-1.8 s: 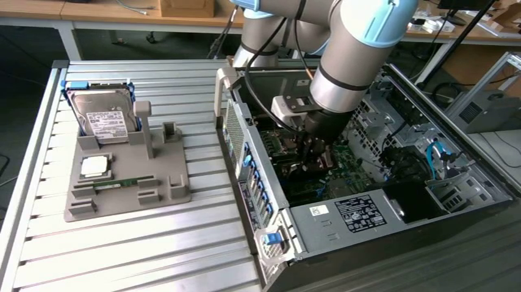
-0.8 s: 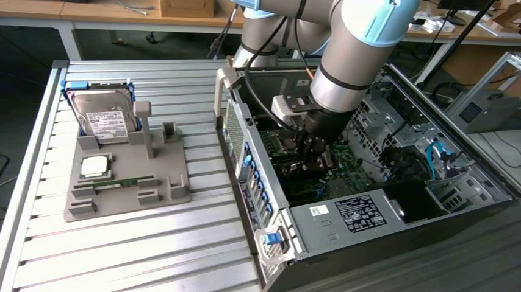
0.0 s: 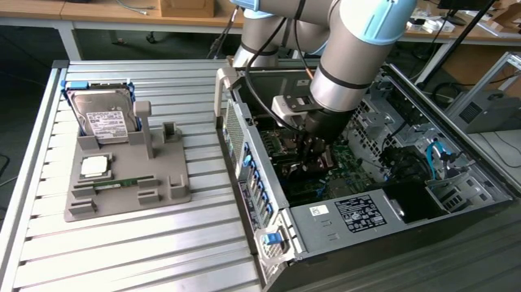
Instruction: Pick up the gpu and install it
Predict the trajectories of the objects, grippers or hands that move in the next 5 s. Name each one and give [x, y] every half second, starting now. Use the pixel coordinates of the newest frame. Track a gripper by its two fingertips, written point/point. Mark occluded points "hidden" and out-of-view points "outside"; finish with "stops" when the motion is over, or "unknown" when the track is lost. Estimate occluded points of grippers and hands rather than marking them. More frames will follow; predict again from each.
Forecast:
gripper: [296, 166]/[299, 173] [295, 165]/[298, 172] [294, 165]/[297, 172] [294, 164]/[297, 171] [294, 164]/[297, 171] [293, 163]/[298, 173] [293, 161]/[298, 174] [296, 153]/[302, 165] [299, 148]/[302, 154] [305, 150]/[305, 150] [314, 149]/[314, 149]

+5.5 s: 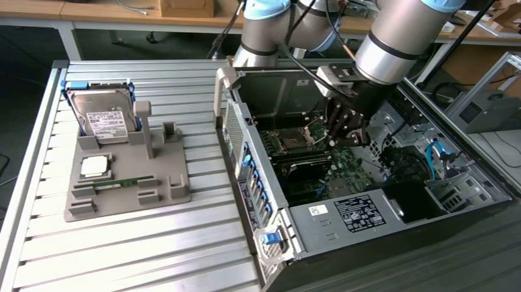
gripper: [324, 148]/[324, 148] [332, 147]/[332, 147] [332, 147]/[332, 147] [332, 147]/[332, 147] [322, 149]/[322, 149] [313, 151]/[313, 151] [300, 154]/[300, 155] [291, 157]/[291, 157] [288, 159]/[288, 159] stops

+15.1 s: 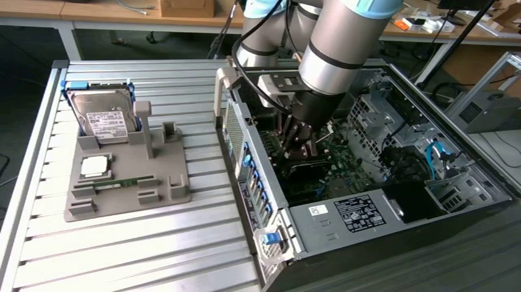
gripper: [283, 159]/[283, 159] [279, 159]/[279, 159] [276, 158]/[276, 158] [273, 158]/[273, 158] [267, 158]/[267, 158] [266, 158]/[266, 158] [262, 159]/[262, 159] [260, 159]/[260, 159] [264, 158]/[264, 158] [265, 159]/[265, 159] [267, 165]/[267, 166]

